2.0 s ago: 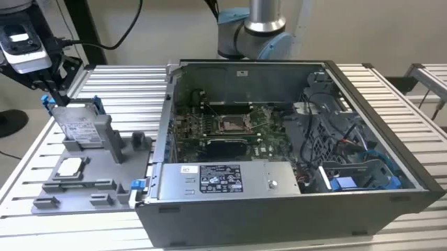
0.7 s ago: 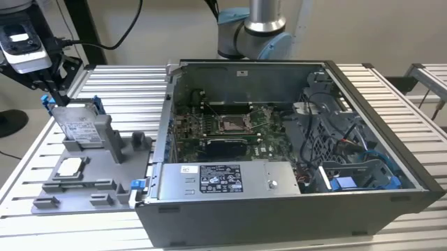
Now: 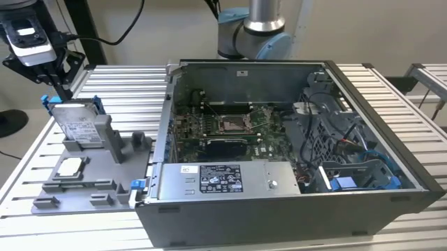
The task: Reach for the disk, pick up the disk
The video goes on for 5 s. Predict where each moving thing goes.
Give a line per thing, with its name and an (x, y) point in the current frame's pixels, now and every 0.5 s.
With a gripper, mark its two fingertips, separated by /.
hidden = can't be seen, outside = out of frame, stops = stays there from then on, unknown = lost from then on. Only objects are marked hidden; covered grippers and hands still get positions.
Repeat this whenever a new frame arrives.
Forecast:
gripper: (70, 98)/(70, 98) (61, 97)/(61, 97) (57, 95)/(57, 95) stops

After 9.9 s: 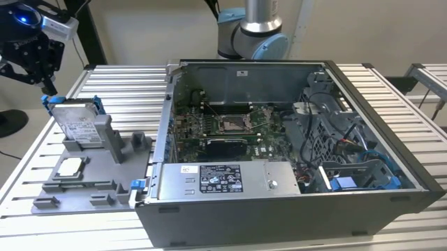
gripper: (53, 94)/(53, 94) (53, 94)/(53, 94) (53, 94)/(53, 94) (53, 95)/(53, 95) (54, 95)/(54, 95) (55, 96)/(55, 96) (57, 97)/(57, 97) (59, 100)/(59, 100) (63, 94)/(55, 107) (67, 88)/(52, 114) (68, 90)/(53, 116)

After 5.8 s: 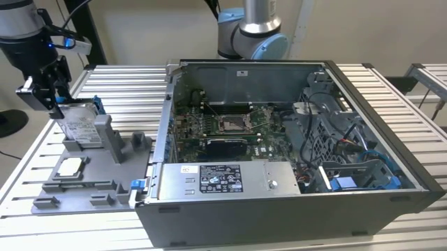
gripper: (71, 95)/(56, 121) (73, 98)/(58, 124) (73, 98)/(59, 124) (73, 99)/(59, 126) (75, 102)/(61, 128) (76, 104)/(63, 130) (76, 105)/(63, 131) (77, 106)/(64, 132) (77, 106)/(64, 132) (73, 122)/(73, 122) (73, 123)/(73, 123)

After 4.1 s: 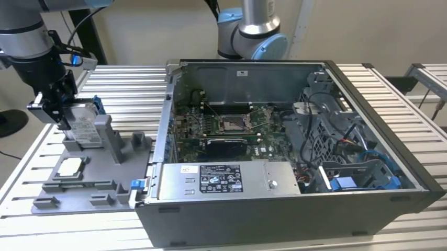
hard disk in blue caddy: (78, 123) (78, 123) (79, 123) (79, 123) (79, 123) (79, 123) (79, 121) (78, 119) (78, 117) (77, 115) (76, 113)
gripper: (77, 106)/(64, 132) (73, 122)/(73, 122) (73, 123)/(73, 123) (73, 123)/(73, 123) (73, 123)/(73, 123) (73, 123)/(73, 123) (72, 121)/(72, 121) (71, 119)/(71, 119) (70, 117)/(70, 117) (69, 115)/(69, 115) (68, 113)/(68, 113)

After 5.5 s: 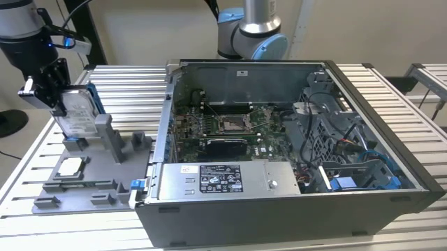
hard disk in blue caddy: (75, 112) (75, 109) (75, 107) (74, 104) (73, 101) (72, 98) (71, 96) (70, 94) (69, 91) (68, 88) (67, 86)
gripper: (66, 111)/(66, 111) (65, 109)/(65, 109) (63, 107)/(63, 107) (62, 104)/(62, 104) (60, 101)/(60, 101) (58, 98)/(58, 98) (56, 95)/(56, 95) (55, 92)/(55, 92) (53, 90)/(53, 90) (51, 87)/(51, 87) (50, 84)/(50, 84)

